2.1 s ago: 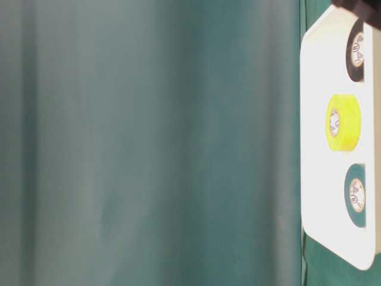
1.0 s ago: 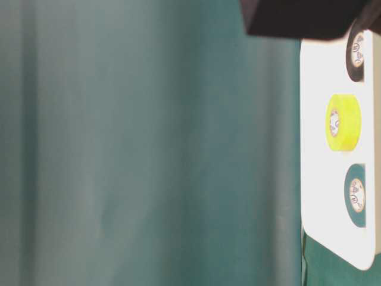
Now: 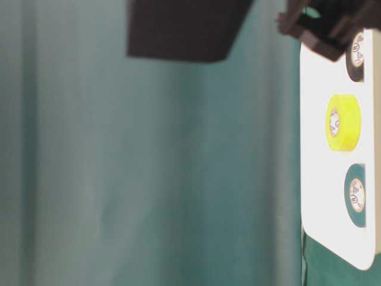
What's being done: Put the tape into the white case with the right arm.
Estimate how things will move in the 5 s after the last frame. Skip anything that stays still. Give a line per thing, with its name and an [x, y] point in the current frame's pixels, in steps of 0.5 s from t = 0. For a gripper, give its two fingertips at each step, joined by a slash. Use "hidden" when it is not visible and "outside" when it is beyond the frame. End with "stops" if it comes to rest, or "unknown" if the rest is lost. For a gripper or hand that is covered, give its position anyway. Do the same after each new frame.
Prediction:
red tape roll: hidden hidden [352, 103] [311, 106] [326, 105] [352, 113] [363, 116] stops
robot's right gripper: outside outside [373, 82]/[365, 85] [326, 104]/[320, 104] [336, 102]/[325, 102] [350, 99]/[320, 100] [338, 13]/[310, 24] outside outside outside outside

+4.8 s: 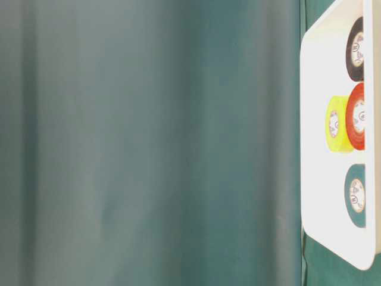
blue tape roll: hidden hidden hidden hidden hidden hidden hidden hidden hidden [377, 182] [355, 183]
robot's right gripper: outside outside outside/[358, 0] outside/[376, 111] outside outside outside outside outside outside [365, 187]/[359, 186]

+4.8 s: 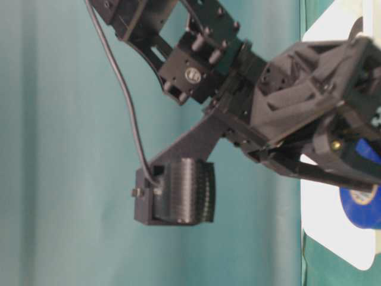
blue tape roll: [371, 184] [335, 183] [299, 182] [322, 179] [336, 196] [337, 184] stops
robot's right gripper: outside [323, 188]/[319, 185] [293, 186]/[290, 183] [299, 191]/[288, 183] [316, 175]/[295, 163] [312, 77]/[290, 77] outside outside outside outside outside/[348, 29]

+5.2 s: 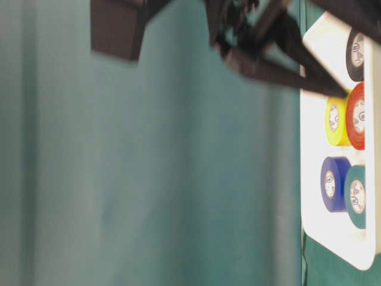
white tape roll: hidden hidden hidden hidden hidden hidden hidden hidden hidden [295, 249] [288, 179]
robot's right gripper: outside/[353, 87] outside outside outside outside outside outside outside outside [306, 262]/[302, 257] [299, 191]/[295, 188]

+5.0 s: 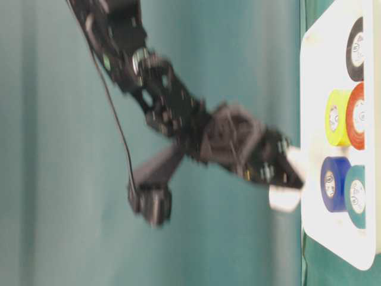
white tape roll: [288, 179] [301, 138] [314, 96] [324, 64] [327, 67] [329, 69] stops
robot's right gripper: [299, 191]/[295, 188] [302, 83]/[299, 82] [307, 71]/[303, 70] [316, 69]/[296, 62] [299, 5]/[281, 4] outside outside outside outside outside outside

